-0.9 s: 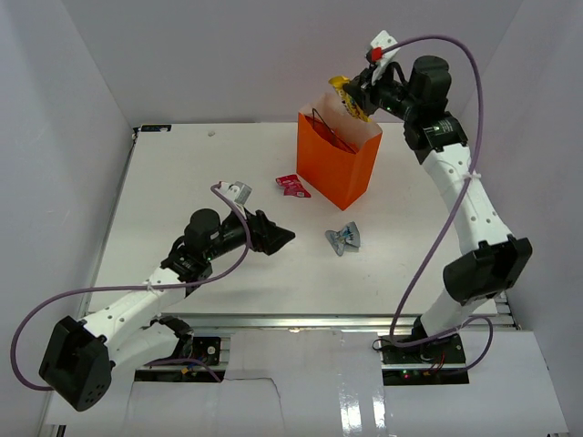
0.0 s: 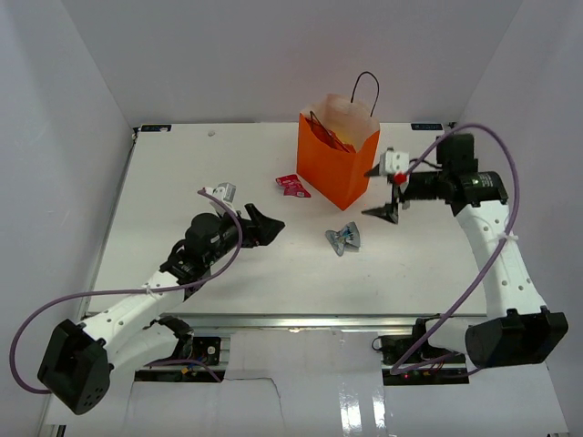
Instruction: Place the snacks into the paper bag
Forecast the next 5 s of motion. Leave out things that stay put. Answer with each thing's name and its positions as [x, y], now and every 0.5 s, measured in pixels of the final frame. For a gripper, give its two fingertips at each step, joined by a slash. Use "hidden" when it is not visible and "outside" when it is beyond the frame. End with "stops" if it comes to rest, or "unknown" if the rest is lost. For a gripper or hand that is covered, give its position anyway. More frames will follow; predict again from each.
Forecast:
silver-blue snack packet: [343, 239] [343, 239] [343, 239] [342, 243] [341, 210] [344, 115] [346, 111] [352, 141] stops
pink snack packet: [292, 186] [292, 186] [292, 186] [292, 186] [292, 186] [292, 186] [292, 186] [292, 186] [293, 200] [295, 219] [302, 246]
robot's left gripper: [263, 223]/[283, 223] [265, 233]/[286, 230] [261, 237]/[282, 233] [261, 239]/[282, 235] [260, 240]/[281, 235] [260, 240]/[281, 234] [259, 228]/[280, 219] [271, 185]/[284, 173] [282, 187]/[285, 185] [281, 206]/[281, 206] [291, 238]/[291, 238]
robot's right gripper: [361, 209]/[364, 175] [363, 254]/[354, 231] [347, 246]/[341, 229] [347, 246]/[345, 242] [334, 210]/[334, 209] [349, 89]/[350, 88] [342, 113]/[356, 104] [369, 163]/[385, 141] [372, 202]/[383, 180] [346, 236]/[347, 214] [309, 238]/[317, 226]

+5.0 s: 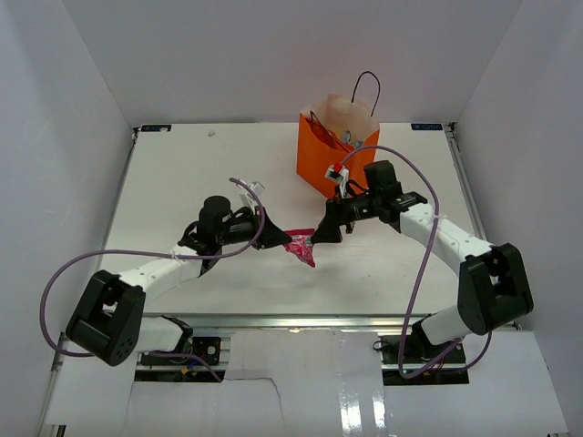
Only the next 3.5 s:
pink snack packet: [302, 246] [305, 247] [312, 224] [346, 110] [351, 139] stops
robot's left gripper: [291, 237]/[291, 237] [295, 239]/[295, 239] [289, 226]/[297, 233] [270, 218]/[285, 226] [254, 221]/[272, 225] [245, 220]/[266, 219] [241, 218]/[265, 217] [237, 220]/[262, 219]
robot's right gripper: [310, 239]/[318, 227] [301, 239]/[303, 234] [304, 226]/[304, 226] [350, 101]/[350, 101] [347, 123]/[367, 111] [392, 148]/[421, 138] [399, 195]/[429, 190] [402, 195]/[432, 190]

